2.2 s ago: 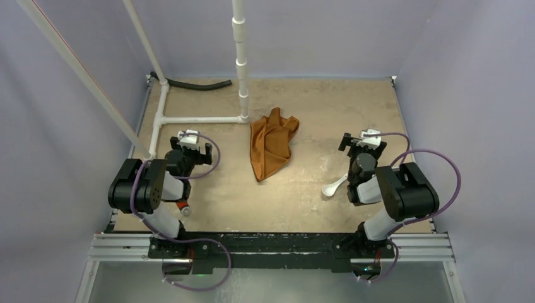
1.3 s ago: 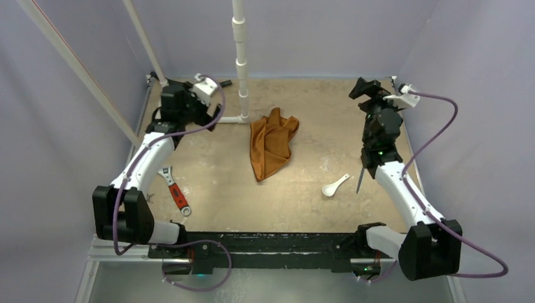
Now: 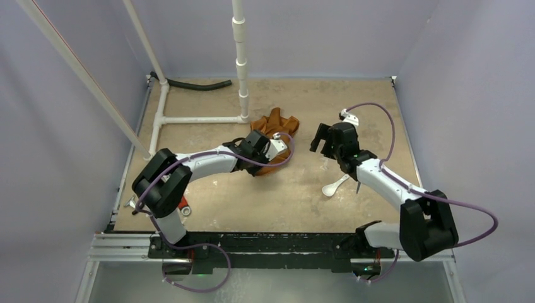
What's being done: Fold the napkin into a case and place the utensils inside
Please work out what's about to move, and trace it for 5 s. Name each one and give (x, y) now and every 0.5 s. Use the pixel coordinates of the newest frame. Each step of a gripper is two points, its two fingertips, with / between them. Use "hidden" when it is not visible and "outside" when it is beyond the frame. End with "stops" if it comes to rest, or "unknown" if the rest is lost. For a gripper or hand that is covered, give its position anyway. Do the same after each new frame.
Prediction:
orange-brown cloth napkin: (273, 141) (264, 141) (257, 141) (255, 143) (254, 143) (252, 144) (251, 145) (251, 142) (253, 143) (255, 146) (256, 149)
left gripper: (257, 172)/(261, 174) (233, 155)/(237, 157) (218, 145)/(221, 148) (215, 147)/(219, 150) (215, 143)/(219, 146) (214, 142)/(218, 144) (213, 144)/(217, 146) (214, 136)/(218, 139) (214, 134)/(217, 137) stops
right gripper: (312, 149)/(329, 157) (290, 127)/(307, 132) (267, 122)/(282, 122) (254, 134)/(264, 132) (266, 134)/(269, 136) (267, 139)/(273, 140) (258, 139)/(263, 141) (266, 127)/(269, 129) (268, 122)/(272, 124) (266, 120)/(272, 122) (264, 118)/(272, 120)

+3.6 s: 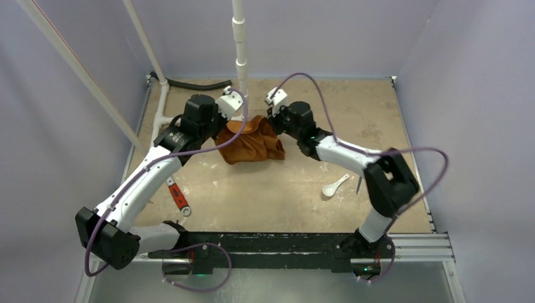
orange-brown cloth napkin: (252, 141) (253, 143) (255, 146) (257, 149) (259, 152) (260, 155) (262, 158) (264, 161) (266, 164) (267, 165) (269, 161)
left gripper: (215, 134)/(218, 136) (214, 134)/(216, 138) (213, 134)/(215, 139) (212, 135)/(213, 140) (211, 135)/(211, 141) (209, 135)/(210, 142) (208, 135)/(208, 144) (207, 135)/(206, 145) (206, 136)/(205, 146) (216, 143)/(218, 152) (224, 145)/(228, 151)
right gripper: (269, 123)/(273, 126) (267, 121)/(272, 124) (266, 120)/(272, 122) (264, 118)/(272, 120) (262, 116)/(272, 118) (260, 115)/(272, 116) (258, 113)/(272, 114) (257, 111)/(272, 112) (255, 110)/(272, 110) (270, 134)/(284, 134) (287, 146)/(296, 147)

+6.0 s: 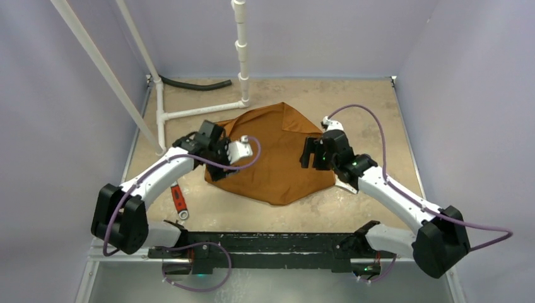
orange-brown cloth napkin: (271, 156) (270, 154) (268, 151) (263, 153) (259, 156) (259, 157) (255, 136) (252, 148) (249, 161) (248, 167) (248, 168)
left gripper: (217, 169)/(230, 177) (212, 182)/(223, 187) (206, 173)/(209, 176) (202, 167)/(205, 170) (198, 165)/(202, 167) (198, 165)/(201, 167) (196, 123)/(199, 126) (194, 141)/(198, 144) (193, 162)/(196, 164) (191, 172)/(195, 175) (192, 172)/(196, 174)
right gripper: (303, 166)/(319, 168) (277, 198)/(292, 195) (271, 202)/(282, 199) (275, 200)/(290, 197) (285, 198)/(300, 198) (293, 192)/(298, 194) (301, 141)/(304, 144) (299, 161)/(302, 164) (296, 184)/(300, 186) (292, 190)/(302, 190) (280, 176)/(293, 175)

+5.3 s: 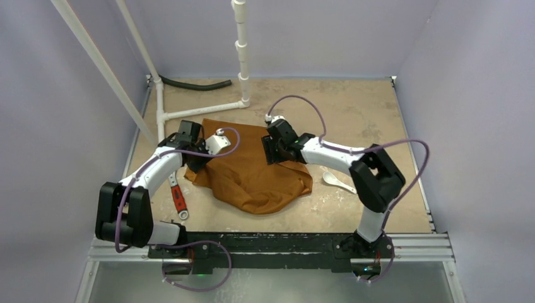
orange-brown cloth napkin: (248, 167) (248, 167) (248, 166) (248, 165) (249, 164) (250, 163) (251, 166) (250, 169) (251, 166) (252, 162) (253, 157)
left gripper: (194, 169)/(198, 172) (195, 168)/(199, 171) (197, 168)/(201, 171) (198, 169)/(202, 171) (199, 169)/(203, 172) (199, 169)/(203, 172) (199, 172)/(204, 174) (199, 174)/(204, 175) (201, 170)/(209, 168) (204, 164)/(217, 156) (207, 157)/(225, 143)
right gripper: (268, 163)/(280, 162) (268, 164)/(278, 162) (273, 158)/(280, 157) (281, 150)/(286, 150) (288, 143)/(292, 143) (297, 140)/(307, 141) (293, 165)/(307, 165) (289, 193)/(304, 192) (290, 188)/(305, 188) (292, 169)/(306, 170) (294, 150)/(307, 152)

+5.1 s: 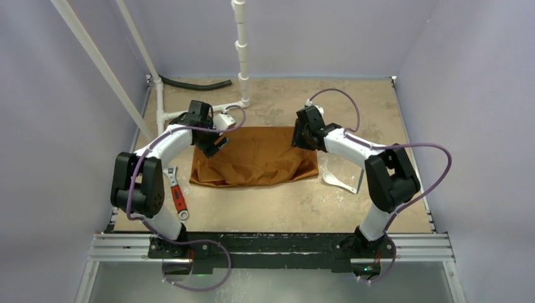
left gripper: (207, 156)/(227, 141) (225, 188)/(247, 180) (230, 185)/(244, 181) (233, 177)/(241, 177) (233, 162)/(237, 162) (232, 150)/(236, 149) (232, 145)/(236, 145) (232, 141)/(236, 141) (231, 141)/(235, 140) (230, 139)/(236, 138) (231, 138)/(242, 128)
right gripper: (294, 146)/(308, 148) (296, 147)/(309, 150) (297, 145)/(310, 148) (299, 144)/(313, 147) (295, 153)/(309, 155) (282, 171)/(295, 172) (273, 175)/(284, 178) (265, 178)/(275, 183) (272, 169)/(280, 174) (275, 162)/(283, 167) (277, 148)/(284, 153)

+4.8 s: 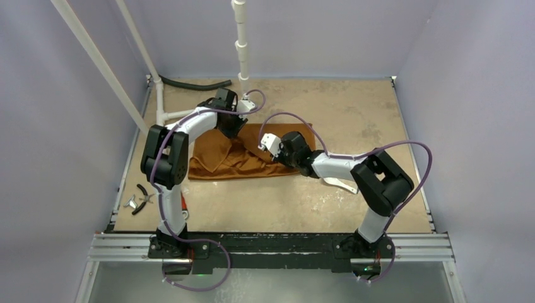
left gripper: (230, 138)/(237, 136) (232, 138)/(248, 120) (229, 147)/(245, 130) (218, 152)/(234, 135) (212, 153)/(226, 140) (211, 157)/(225, 144) (211, 162)/(226, 148) (209, 163)/(221, 151) (206, 158)/(214, 151) (208, 160)/(220, 147) (199, 160)/(216, 149)
right gripper: (275, 160)/(280, 163) (278, 134)/(288, 142) (295, 134)/(309, 134) (298, 143)/(312, 144) (293, 152)/(307, 154) (295, 146)/(307, 149) (297, 142)/(307, 145) (304, 138)/(309, 141) (302, 136)/(312, 140) (282, 139)/(290, 146) (284, 137)/(290, 143)

